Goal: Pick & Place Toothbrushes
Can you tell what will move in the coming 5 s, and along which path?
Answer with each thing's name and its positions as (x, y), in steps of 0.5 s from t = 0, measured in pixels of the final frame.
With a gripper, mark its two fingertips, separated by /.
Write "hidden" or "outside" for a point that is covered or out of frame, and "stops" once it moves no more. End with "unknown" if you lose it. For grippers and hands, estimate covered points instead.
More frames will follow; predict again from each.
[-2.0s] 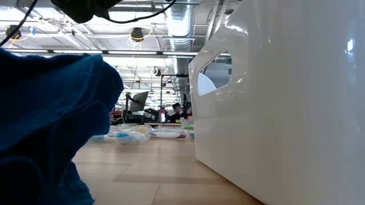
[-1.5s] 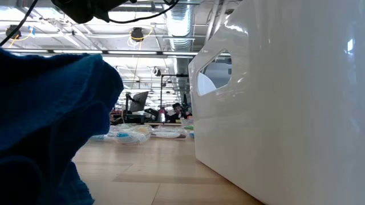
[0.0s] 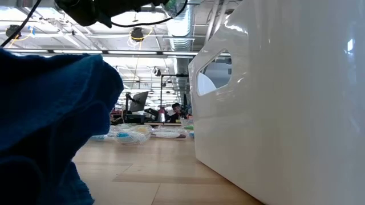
green toothbrush in clear wrapper: (172, 5) (172, 5) (185, 15) (207, 48) (222, 73) hidden hidden hidden hidden hidden hidden
robot's right gripper: outside outside outside (217, 25)/(217, 25) (218, 68)/(218, 68) (224, 93)/(224, 93) (231, 112)/(231, 112) (229, 111)/(229, 110) (231, 109)/(231, 106) (218, 102)/(218, 102) (208, 98)/(208, 98)

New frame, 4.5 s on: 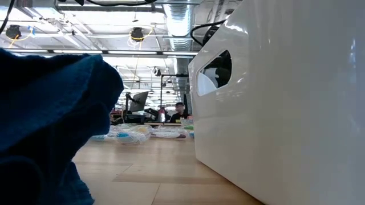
robot's left gripper: outside outside outside outside outside outside outside (173, 1)/outside (161, 18)/outside (160, 11)/outside (155, 49)/(147, 32)
robot's right gripper: (218, 102)/(218, 102) (208, 98)/(208, 98) (213, 106)/(213, 106) (216, 119)/(216, 119) (212, 97)/(212, 97) (208, 51)/(208, 51) (212, 21)/(212, 21) outside outside outside outside

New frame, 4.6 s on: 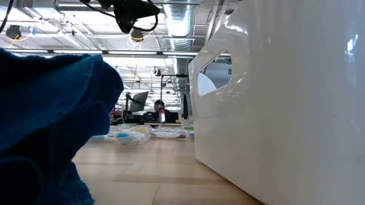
teal and white toothbrush in clear wrapper: (100, 137) (100, 137) (100, 137) (100, 137) (99, 137) (97, 138) (104, 100) (90, 36) (57, 15) (37, 2) (9, 7)
robot's left gripper: (160, 11)/outside (151, 58)/(143, 42) (122, 93)/(106, 84) (113, 128)/(96, 129) (110, 140)/(96, 143) (104, 141)/(102, 141) (118, 97)/(118, 97) (111, 34)/(111, 34) (75, 20)/(74, 19) (28, 1)/outside outside

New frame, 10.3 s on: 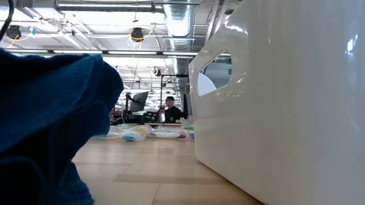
robot's left gripper: outside outside outside outside outside outside outside outside (68, 1)/(68, 1) (98, 57)/(98, 57) (99, 120)/(97, 120)

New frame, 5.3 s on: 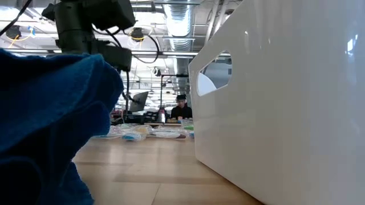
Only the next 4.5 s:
blue toothbrush in clear wrapper: (114, 136) (110, 135) (105, 134) (102, 133) (103, 133) (102, 58) hidden hidden hidden hidden
robot's left gripper: (99, 123)/(97, 123) (98, 121)/(96, 121) (98, 123)/(96, 124) (78, 142)/(76, 143) (81, 136)/(81, 136) (101, 61)/(101, 61) outside outside outside outside

